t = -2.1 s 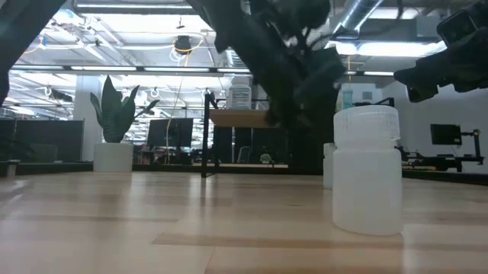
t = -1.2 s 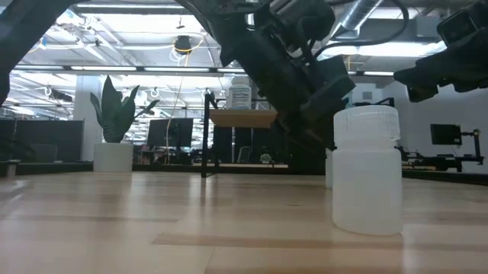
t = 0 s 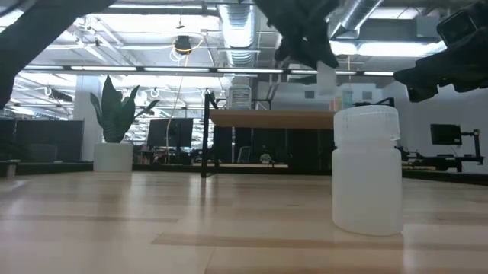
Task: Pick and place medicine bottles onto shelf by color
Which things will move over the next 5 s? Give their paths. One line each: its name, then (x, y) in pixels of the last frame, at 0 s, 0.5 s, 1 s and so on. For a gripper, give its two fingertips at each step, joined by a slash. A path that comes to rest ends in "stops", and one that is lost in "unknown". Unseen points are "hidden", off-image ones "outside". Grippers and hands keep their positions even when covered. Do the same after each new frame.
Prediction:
white medicine bottle: (326, 78) (287, 89) (290, 89) (293, 90) (295, 91) (295, 97) (295, 101) stops
robot's left gripper: (328, 72)/(335, 68) (290, 83)/(295, 80) (293, 83)/(298, 80) (291, 86)/(296, 83) (295, 86)/(300, 83) (296, 92)/(301, 90) (295, 96)/(300, 93) (294, 95)/(303, 91) (313, 61)/(323, 50) (331, 28)/(345, 6) (334, 17)/outside
robot's right gripper: (417, 70)/(396, 81) (417, 70)/(396, 80) (417, 70)/(395, 80) (417, 70)/(395, 79) (417, 70)/(395, 79) (417, 70)/(395, 79) (417, 70)/(395, 79) (417, 70)/(395, 79) (417, 70)/(395, 80) (417, 70)/(395, 79) (399, 75)/(385, 83)

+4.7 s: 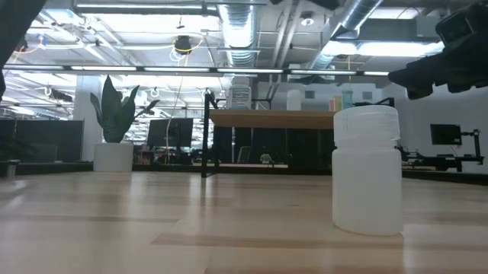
robot's left gripper: (336, 7)/outside (339, 45)/(363, 19) (331, 108)/(355, 99) (350, 142)/(376, 141) (357, 171)/(382, 177) (379, 153)/(408, 154) (368, 157)/(394, 159) (354, 125)/(361, 124) (310, 99)/(315, 97) (309, 92)/(314, 90) (298, 97)/(302, 95)
robot's right gripper: (409, 71)/(390, 80) (394, 78)/(384, 84) (392, 79)/(385, 83) (392, 82)/(385, 86) (392, 88)/(384, 92) stops

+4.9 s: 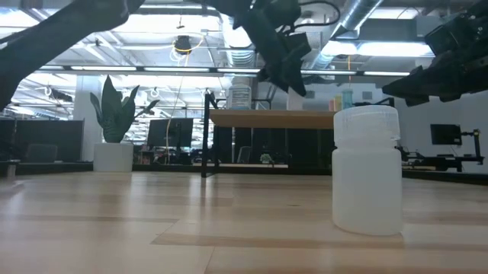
robot's left gripper: (299, 97)/(303, 95) (297, 96)/(302, 94) (297, 96)/(305, 93) (305, 87)/(315, 83) (329, 58)/(338, 47) (329, 33)/(338, 16) (335, 22)/outside (270, 30)/outside (246, 121)/(263, 98) (309, 156)/(344, 148) (358, 173)/(410, 165)

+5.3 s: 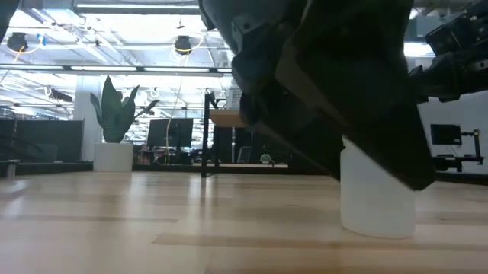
white medicine bottle: (377, 171) (385, 104) (381, 54) (335, 75) (305, 89) (300, 93) (296, 98) stops
robot's left gripper: (361, 181)/(414, 178) (373, 176)/(411, 172) (371, 54)/(384, 41) (319, 82)/(327, 77) (308, 92)/(315, 88) (300, 96)/(307, 94) (296, 98)/(303, 95) (295, 98)/(303, 95) (295, 97)/(305, 94) (297, 84)/(307, 81) (265, 33)/(272, 27)

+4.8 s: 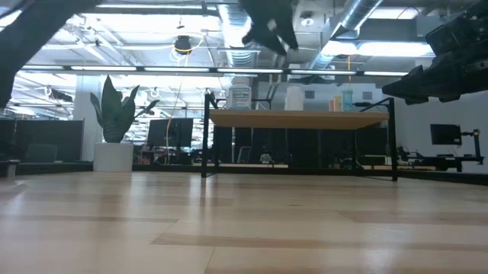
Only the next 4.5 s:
robot's left gripper: (288, 59)/(298, 54) (220, 9)/outside (183, 7)/outside (155, 61)/(150, 53) (168, 53)/(171, 46) (126, 44)/(109, 29) (111, 53)/(91, 41) (112, 59)/(92, 49) stops

